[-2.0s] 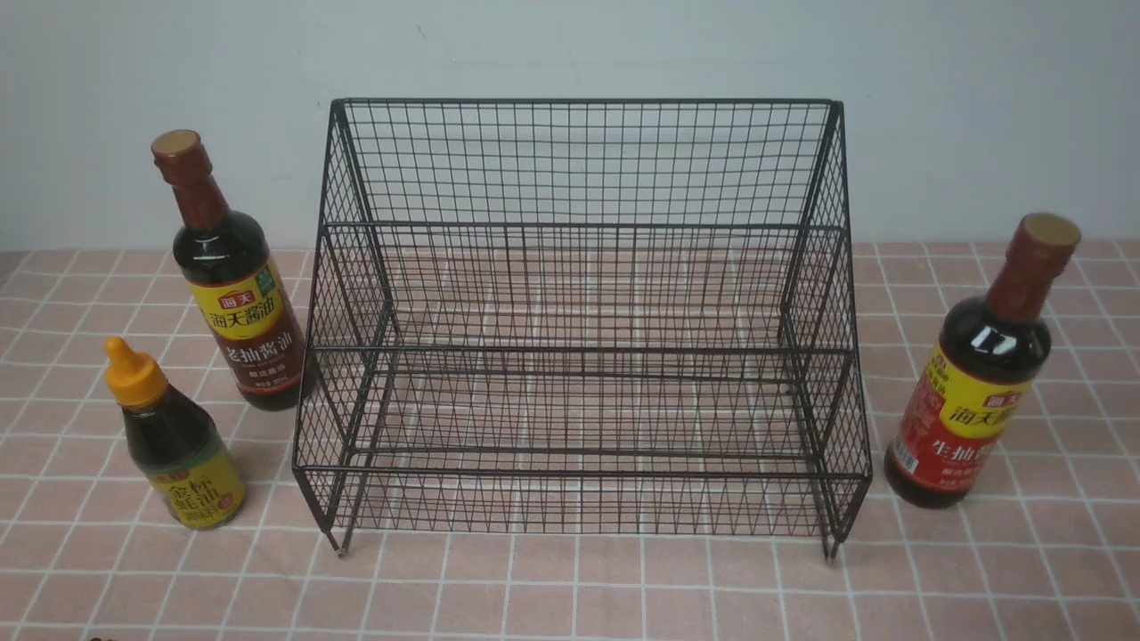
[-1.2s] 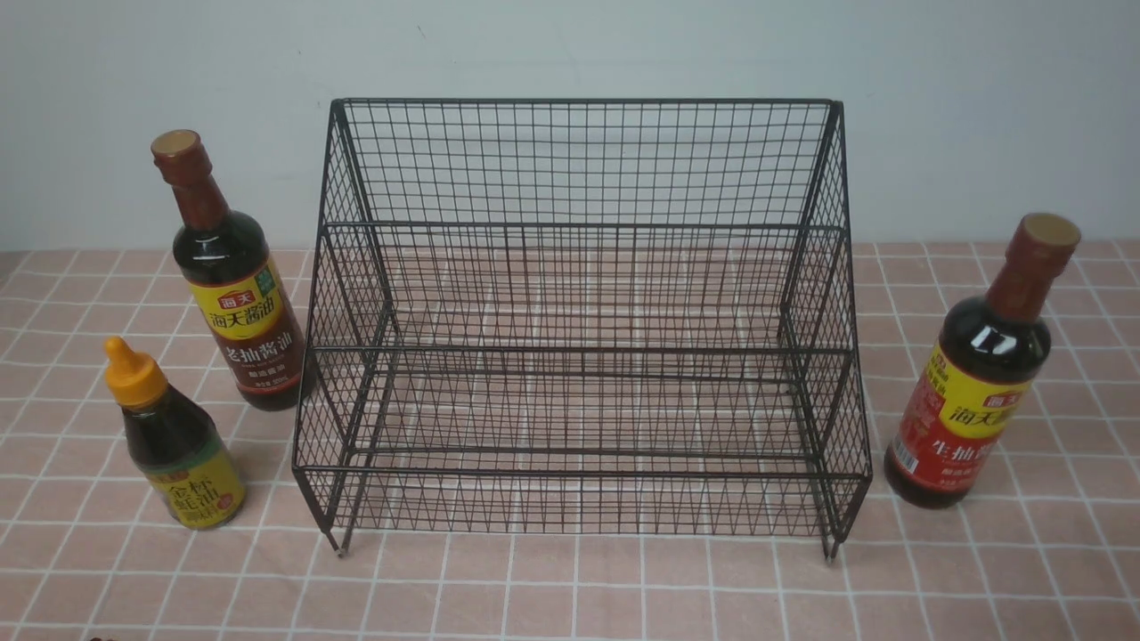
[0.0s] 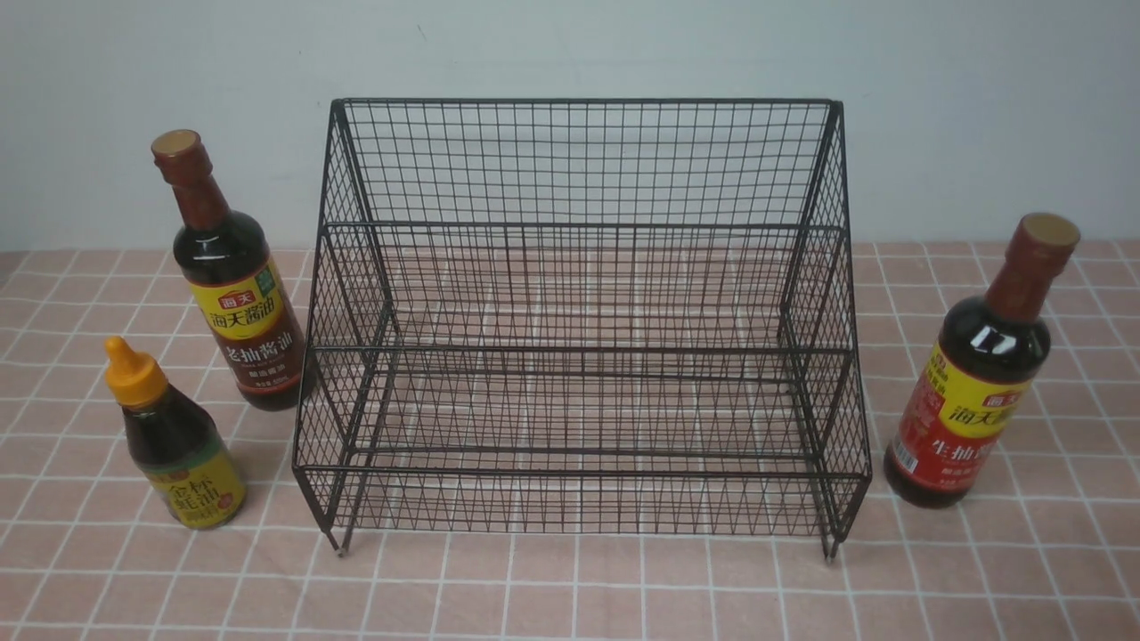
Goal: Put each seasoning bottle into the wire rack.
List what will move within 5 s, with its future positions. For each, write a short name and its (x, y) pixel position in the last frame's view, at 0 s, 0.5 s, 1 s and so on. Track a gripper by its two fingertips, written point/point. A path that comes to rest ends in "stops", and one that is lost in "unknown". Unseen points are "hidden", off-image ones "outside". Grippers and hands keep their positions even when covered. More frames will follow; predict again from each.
dark soy sauce bottle with brown label: (237, 288) (237, 288) (237, 288) (237, 288) (222, 252) (185, 163) (147, 73) (313, 142) (408, 214) (436, 271) (445, 308)
robot's left gripper: outside outside (61, 11)/outside (106, 70)/(194, 70) (144, 125)/(209, 125) (79, 9)/(130, 16) outside outside outside (403, 100)/(445, 107) (415, 127)/(464, 133)

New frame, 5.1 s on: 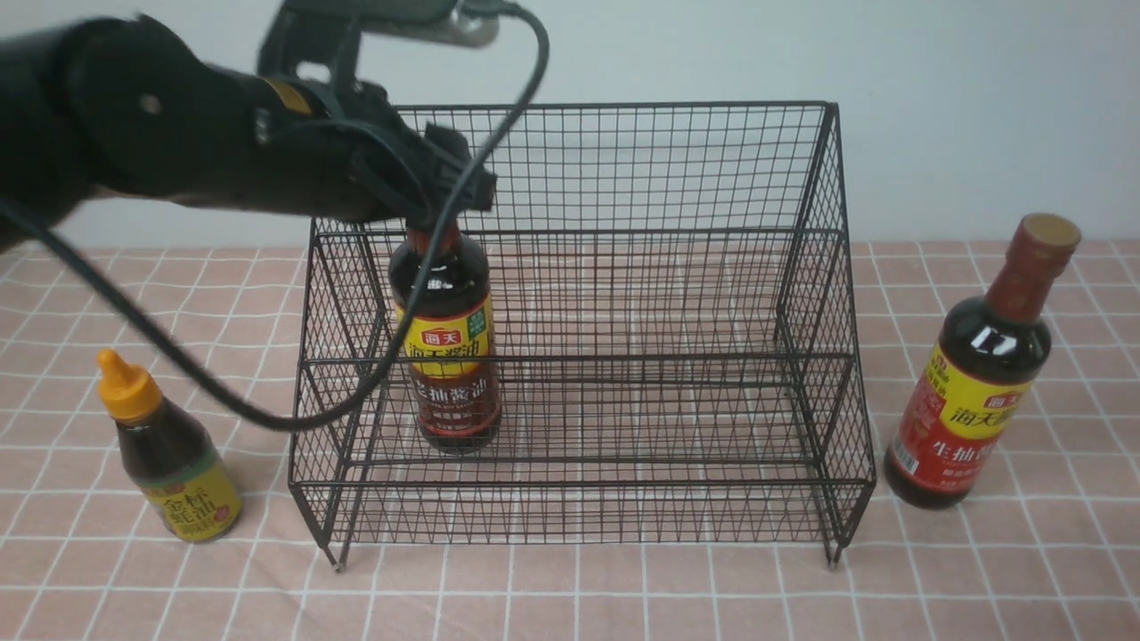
robot's left gripper: (398, 101)/(460, 109) outside (9, 337)/(9, 337) outside outside (181, 222)/(182, 222) outside (10, 185)/(14, 185) outside (6, 237)/(10, 237) outside

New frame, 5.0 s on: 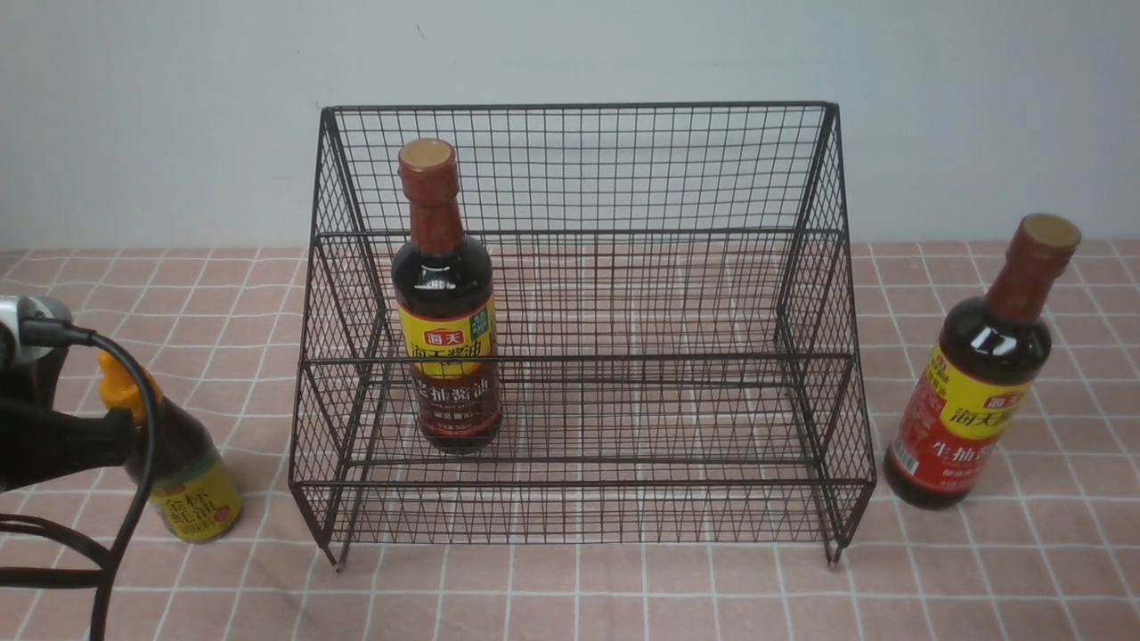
small sauce bottle with orange cap: (173, 458) (173, 458) (163, 450) (146, 437) (108, 341) (279, 325) (517, 361) (543, 411) (541, 434) stops
robot's left gripper: outside outside/(83, 300) (45, 342)/(131, 331) (69, 326)/(119, 325) outside (163, 117)/(221, 124) (504, 150)/(554, 162) (571, 250)/(614, 270) (565, 269)/(627, 298) (392, 196)/(432, 215) (16, 198)/(16, 198)

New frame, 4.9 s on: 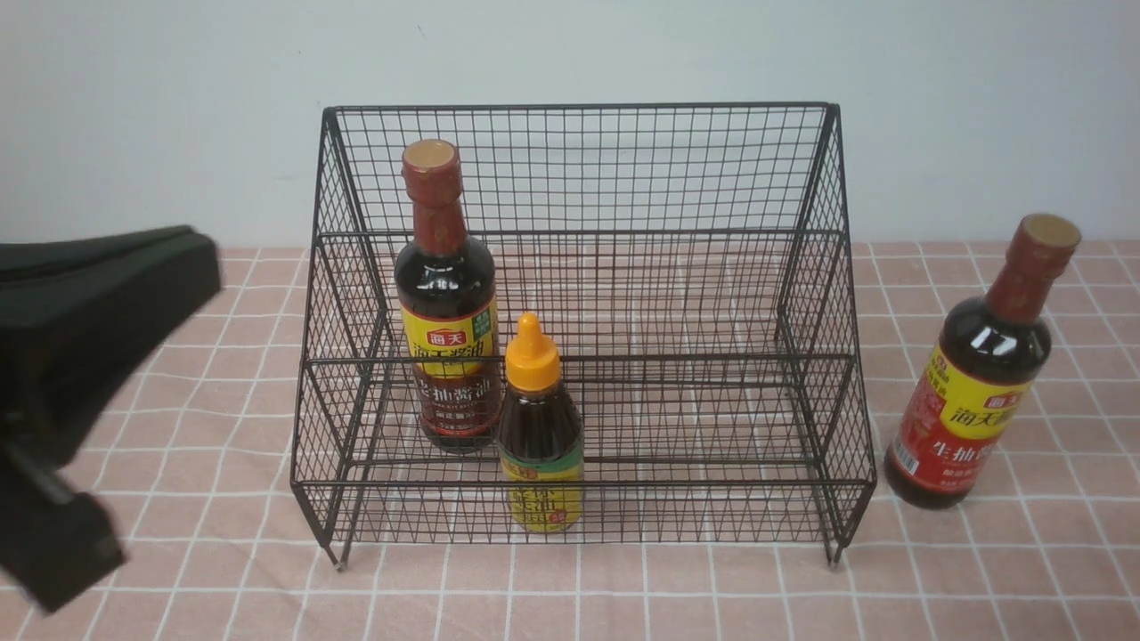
robot's left gripper: (76, 207)/(76, 207) outside outside outside stops
robot's right gripper: outside outside outside outside outside outside outside outside outside (1085, 142)/outside (995, 201)/(1074, 196)

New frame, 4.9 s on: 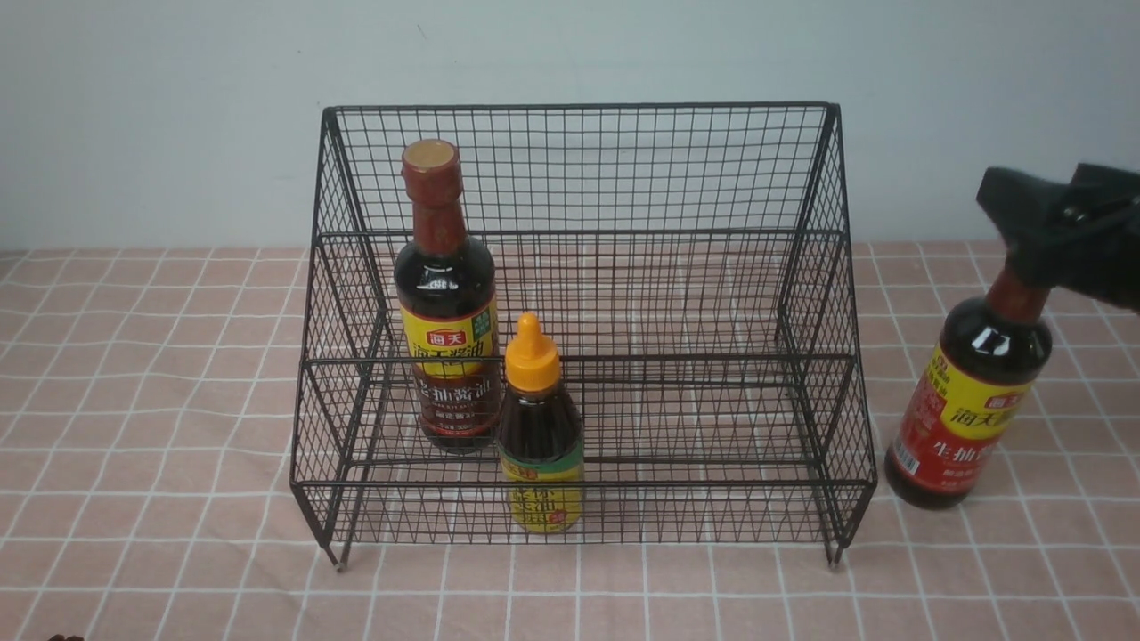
light soy sauce bottle with red label: (976, 376) (980, 376) (1074, 237) (953, 131) (832, 25) (752, 80) (684, 182) (683, 202) (674, 228) (668, 240) (668, 240)
robot's right gripper: (1007, 185)/(1087, 180) (982, 254)/(1039, 251) (1093, 48)/outside outside outside outside (644, 41)/(667, 23) (638, 91)/(660, 76) (636, 80)/(663, 63) (636, 76)/(664, 58) outside

